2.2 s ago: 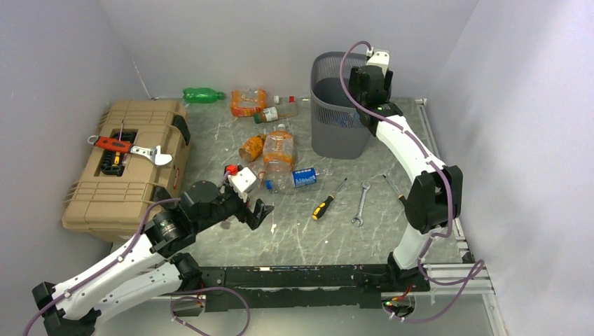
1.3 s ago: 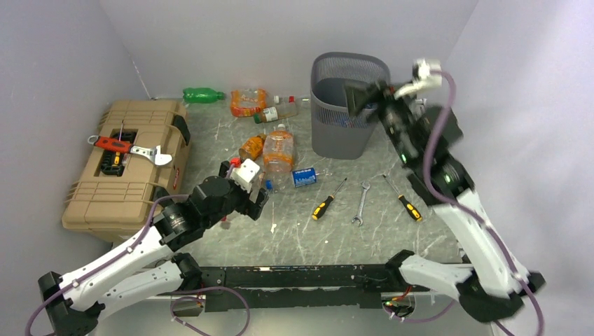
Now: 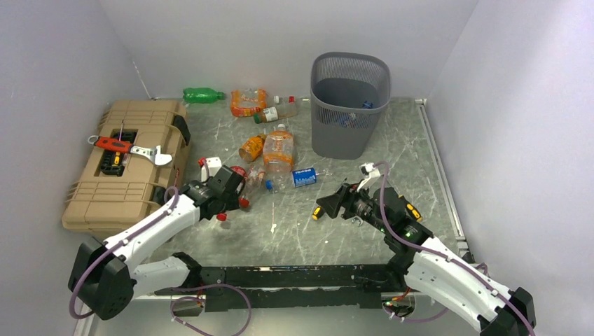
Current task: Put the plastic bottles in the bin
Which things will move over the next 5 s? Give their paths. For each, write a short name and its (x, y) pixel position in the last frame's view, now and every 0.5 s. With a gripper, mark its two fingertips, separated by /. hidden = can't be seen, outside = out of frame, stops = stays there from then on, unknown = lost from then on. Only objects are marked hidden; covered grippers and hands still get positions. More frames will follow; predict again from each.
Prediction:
clear bottle with red label and red cap: (231, 189) (231, 189) (226, 186) (234, 165) (267, 162) (288, 194) (294, 206) (296, 200) (307, 190) (311, 185) (307, 185)
robot's left gripper: (201, 208)/(228, 203) (212, 214)/(236, 210) (226, 213)/(235, 210) (226, 200)/(236, 199) (248, 178)/(255, 186) (254, 180)/(253, 190) (268, 183)/(264, 189) (269, 179)/(265, 185) (253, 156)/(265, 187) (298, 180)/(310, 198) (308, 177)/(315, 191)
robot's right gripper: (318, 199)/(331, 196) (319, 198)/(332, 195) (321, 200)/(334, 196) (321, 200)/(335, 197) (321, 179)/(337, 169) (310, 187)/(327, 171) (293, 211)/(306, 196) (291, 223)/(299, 215) (307, 211)/(315, 203) (305, 200)/(313, 192) (294, 207)/(300, 198)

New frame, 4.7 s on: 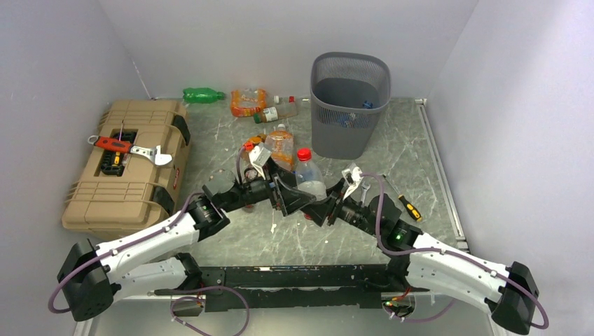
clear bottle with red label and red cap: (309, 185) (305, 186) (296, 192) (274, 192) (250, 199) (250, 198) (251, 196) (251, 196) (316, 140) (391, 64) (372, 60)
robot's left gripper: (306, 180)/(315, 197) (310, 178)/(315, 190) (304, 184)/(308, 196) (278, 175)/(285, 193) (254, 190)/(263, 208) (259, 187)/(267, 204) (260, 188)/(268, 205) (260, 188)/(268, 205) (252, 180)/(269, 206) (238, 170)/(260, 194) (241, 171)/(263, 194)
robot's right gripper: (299, 205)/(305, 197) (292, 208)/(299, 199) (299, 217)/(311, 199) (326, 191)/(340, 172) (290, 178)/(308, 164) (268, 182)/(284, 164) (262, 182)/(272, 173) (260, 183)/(271, 175) (280, 168)/(288, 163) (423, 53)/(436, 56) (356, 44)/(367, 45)

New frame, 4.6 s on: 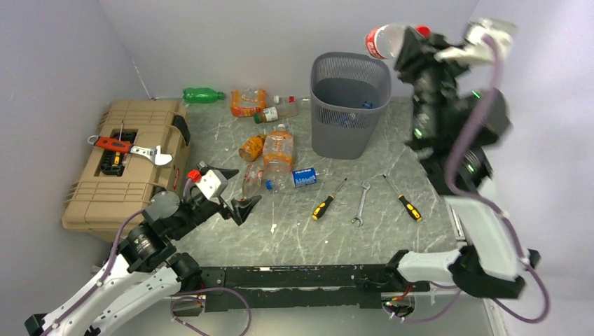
clear bottle with red label and red cap: (396, 41) (363, 68) (336, 90) (338, 90) (341, 85) (338, 86) (335, 89) (334, 92) (334, 96) (334, 96) (343, 104)
robot's right gripper: (408, 28)/(423, 32) (348, 57)/(358, 58) (330, 84)/(339, 84) (328, 91)/(337, 91) (341, 70)/(351, 70) (342, 81)/(351, 82) (334, 82)/(342, 83) (329, 95)/(337, 95) (323, 91)/(345, 93) (327, 84)/(356, 83) (313, 191)/(333, 186)

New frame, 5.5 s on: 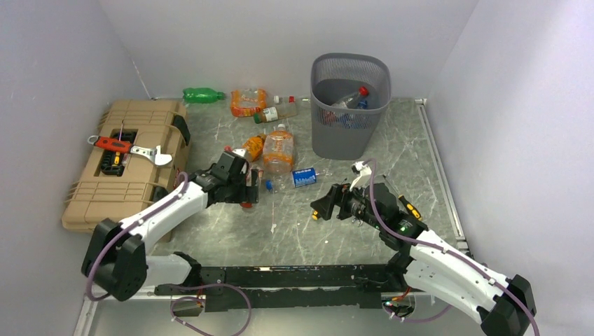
small clear bottle with wide red cap: (251, 185) (251, 185) (251, 185) (248, 152) (256, 172) (264, 192) (272, 213) (271, 215) (280, 197) (296, 184) (303, 178)
robot's left gripper: (231, 198)/(256, 198) (235, 199)/(257, 201) (241, 200)/(251, 202) (237, 176)/(246, 179) (257, 193)/(258, 204) (260, 194)/(260, 201) (259, 194)/(257, 201) (257, 197)/(255, 204) (258, 186)/(257, 207) (264, 167)/(278, 199) (280, 172)/(294, 192)
robot's right gripper: (312, 203)/(330, 198) (312, 203)/(329, 199) (312, 203)/(329, 198) (308, 203)/(324, 197) (300, 190)/(314, 177) (285, 207)/(299, 198) (268, 224)/(285, 214) (270, 224)/(284, 216) (277, 213)/(291, 203) (304, 194)/(316, 186) (310, 186)/(319, 177)

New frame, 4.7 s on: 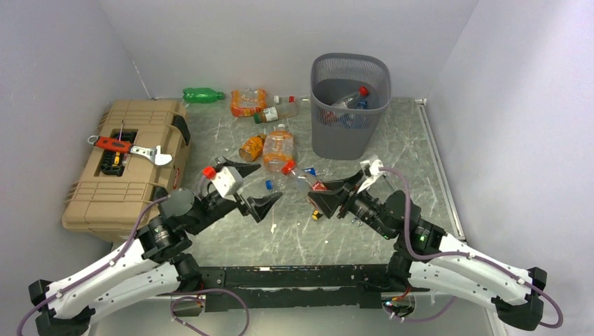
small clear bottle with wide red cap: (304, 180) (303, 176) (302, 183) (296, 185) (293, 184) (298, 193) (297, 201) (313, 165) (350, 91) (355, 83) (347, 93)
robot's left gripper: (262, 165)/(282, 191) (300, 179)/(308, 196) (303, 178)/(305, 188) (303, 179)/(304, 187) (292, 177)/(296, 186) (296, 194)/(300, 204) (297, 195)/(300, 205) (280, 176)/(294, 203) (223, 146)/(253, 165) (216, 158)/(246, 173) (221, 161)/(248, 176)
robot's right gripper: (310, 191)/(320, 183) (309, 187)/(316, 178) (310, 192)/(314, 181) (307, 193)/(312, 182) (315, 188)/(330, 168) (287, 184)/(306, 162) (284, 183)/(300, 165) (294, 167)/(304, 159) (377, 38)/(394, 41) (357, 63)/(369, 65) (339, 84)/(350, 84)

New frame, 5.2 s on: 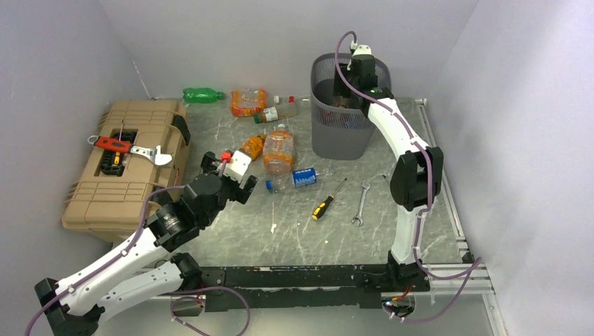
small clear bottle with wide red cap: (343, 97) (335, 101) (328, 105) stops
clear bottle with blue label and blue cap: (298, 178) (298, 178) (298, 178) (298, 178) (298, 178) (291, 180) (278, 182) (277, 182) (276, 183) (276, 186) (277, 189)
robot's left gripper: (222, 161)/(249, 176) (222, 162)/(250, 178) (233, 166)/(258, 183) (249, 194)/(273, 191) (247, 200)/(265, 189) (245, 212)/(262, 201) (250, 214)/(267, 204) (245, 215)/(262, 204) (237, 221)/(254, 211) (234, 223)/(252, 213) (226, 210)/(246, 201)
robot's right gripper: (335, 87)/(351, 87) (332, 79)/(351, 82) (354, 80)/(379, 83) (326, 184)/(345, 182) (324, 169)/(346, 176) (320, 164)/(334, 170) (301, 191)/(312, 193) (298, 182)/(322, 178) (276, 180)/(294, 165) (284, 201)/(298, 185) (290, 211)/(298, 201)

